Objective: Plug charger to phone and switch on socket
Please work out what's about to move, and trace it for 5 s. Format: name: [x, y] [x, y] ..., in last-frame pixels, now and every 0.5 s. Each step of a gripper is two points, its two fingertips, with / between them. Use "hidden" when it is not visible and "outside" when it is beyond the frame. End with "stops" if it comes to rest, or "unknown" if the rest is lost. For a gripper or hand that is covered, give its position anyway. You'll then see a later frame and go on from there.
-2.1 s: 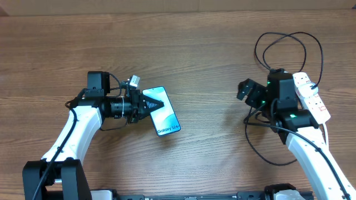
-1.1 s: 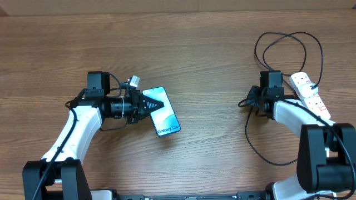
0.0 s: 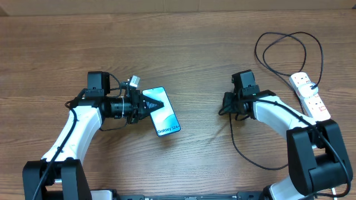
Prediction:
Galaxy smartphone: [161, 111] [161, 111] [161, 111] [161, 111] [161, 111] [161, 110] [161, 102] [161, 91] [161, 88] [162, 84] [165, 86]
black charger cable: [279, 99] [279, 100] [280, 100] [280, 100] [279, 100] [278, 100] [275, 100] [272, 99] [269, 97] [264, 98] [263, 96]
robot's left gripper: [162, 106]/[162, 106] [161, 106]/[161, 106] [161, 106]/[161, 106] [161, 106]/[161, 106] [161, 106]/[161, 106] [161, 106]/[161, 106] [162, 93]/[162, 93] [162, 83]/[162, 83] [162, 82]/[162, 82] [163, 79]/[163, 79] [166, 80]/[166, 80]
robot's right gripper: [228, 105]/[232, 106] [226, 108]/[237, 110] [220, 108]/[245, 111] [225, 112]/[242, 115] [226, 112]/[232, 113] [227, 112]/[227, 112] [212, 122]/[212, 122] [206, 135]/[206, 135] [195, 127]/[195, 127] [182, 127]/[182, 127] [180, 122]/[180, 122]

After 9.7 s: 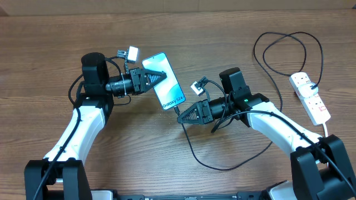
Galaxy smartphone: [164, 81] [164, 82] [165, 85] [168, 87] [169, 88] [169, 88] [169, 88] [164, 85] [164, 89] [177, 99] [183, 98]
robot's left gripper: [164, 76]/[164, 76] [166, 77]/[166, 77] [166, 83]/[166, 83] [171, 84]/[171, 84] [173, 87]/[173, 87] [172, 88]/[172, 88] [174, 89]/[174, 89] [166, 83]/[166, 82] [167, 86]/[167, 86] [176, 99]/[176, 98] [188, 96]/[188, 96]
robot's right gripper: [179, 120]/[180, 120] [179, 119]/[179, 119] [178, 120]/[178, 120] [178, 120]/[178, 120] [177, 120]/[177, 120] [177, 120]/[177, 120] [178, 120]/[179, 120] [179, 118]/[182, 119] [180, 117]/[190, 115] [215, 107]/[232, 112] [212, 114]/[227, 121]

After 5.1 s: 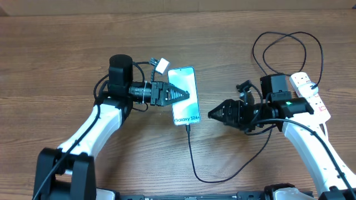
Galaxy smartphone: [184, 96] [178, 88] [178, 86] [177, 86] [175, 85] [176, 85] [180, 86] stops
robot's left gripper: [187, 95]/[187, 95] [182, 87]/[182, 87] [182, 86]/[182, 86] [182, 86]/[182, 86] [177, 84]/[177, 84] [181, 86]/[181, 86] [183, 86]/[183, 86] stops
robot's right gripper: [209, 116]/[224, 122] [195, 120]/[206, 119] [185, 121]/[192, 119] [185, 121]/[196, 121] [190, 123]/[197, 121] [188, 124]/[196, 119] [179, 127]/[184, 124] [181, 124]/[181, 124] [181, 123]/[181, 122] stops

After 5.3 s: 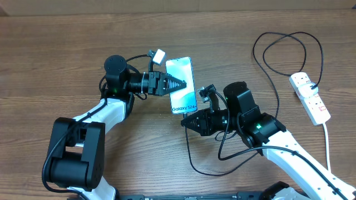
Galaxy smartphone: [181, 86] [182, 88] [174, 87] [182, 85] [187, 97] [189, 111] [174, 107] [176, 115] stops
black charger cable: [261, 97] [261, 98] [260, 97] [262, 97] [264, 100] [266, 103] [261, 101] stops
robot's left gripper: [186, 86]/[186, 86] [188, 88]/[188, 88] [178, 87]/[178, 87] [186, 85]/[186, 85] [201, 93]/[201, 93] [191, 110]/[191, 110] [176, 107]/[176, 107] [179, 116]/[179, 116] [179, 120]/[183, 118] [178, 120]/[182, 117] [176, 118]/[183, 113]
robot's right gripper: [183, 121]/[183, 121] [184, 122]/[186, 121] [183, 125]/[193, 123] [207, 114]/[220, 115] [213, 120]/[227, 122] [214, 121]/[229, 122] [215, 121]/[230, 123] [216, 123]/[233, 125] [216, 122]/[235, 124] stops

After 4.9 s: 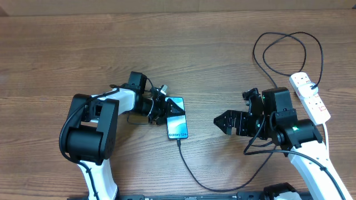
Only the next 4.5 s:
robot's left gripper: [176, 119]/[182, 114] [175, 117]/[183, 111] [172, 114]/[182, 109] [172, 113]/[184, 109] [172, 113]/[188, 111] [172, 113]/[188, 109] [169, 114]/[188, 108] [159, 114]/[180, 108] [135, 110]/[159, 107] [98, 98]/[132, 93]
robot's right gripper: [216, 122]/[237, 124] [216, 121]/[237, 123] [216, 121]/[237, 123] [216, 121]/[237, 124] [216, 121]/[237, 124] [216, 121]/[237, 124] [216, 121]/[237, 124] [216, 121]/[237, 124] [216, 119]/[237, 121] [231, 112]/[231, 112]

